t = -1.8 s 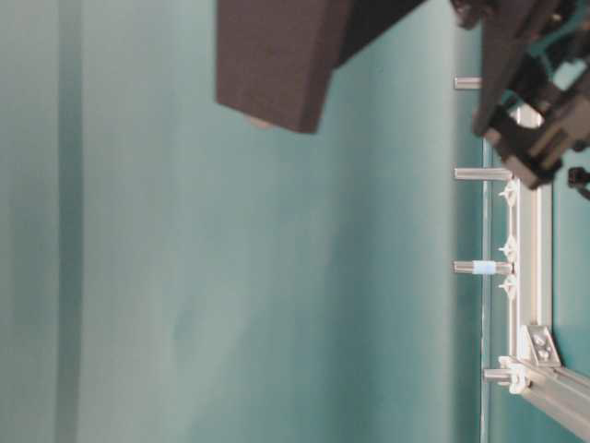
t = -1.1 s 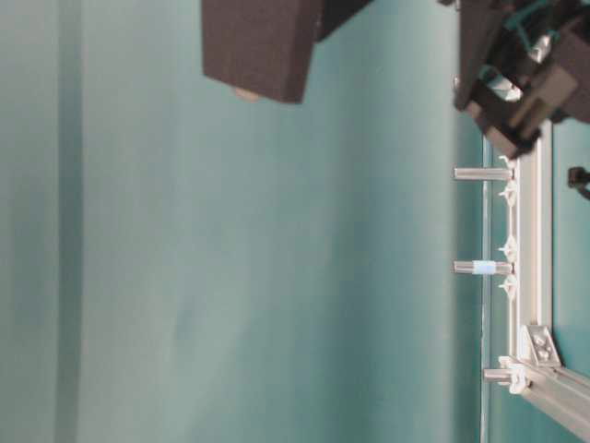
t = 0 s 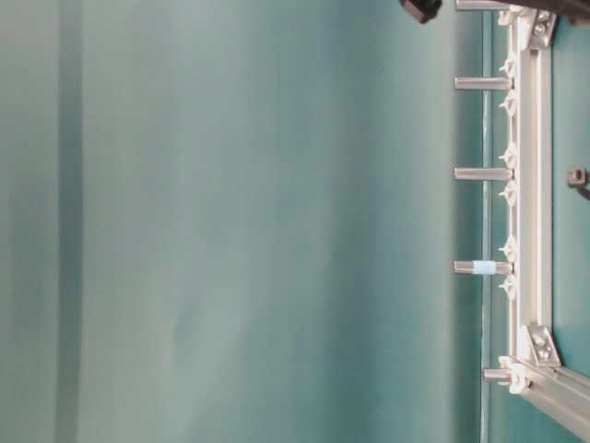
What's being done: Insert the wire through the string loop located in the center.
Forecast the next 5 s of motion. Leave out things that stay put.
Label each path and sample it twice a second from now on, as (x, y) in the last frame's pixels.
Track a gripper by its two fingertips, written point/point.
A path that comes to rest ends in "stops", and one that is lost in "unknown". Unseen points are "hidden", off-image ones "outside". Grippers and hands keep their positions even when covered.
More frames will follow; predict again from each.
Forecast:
left gripper: outside outside outside outside outside outside outside outside outside (512, 389)/(548, 420) (531, 326)/(575, 351)

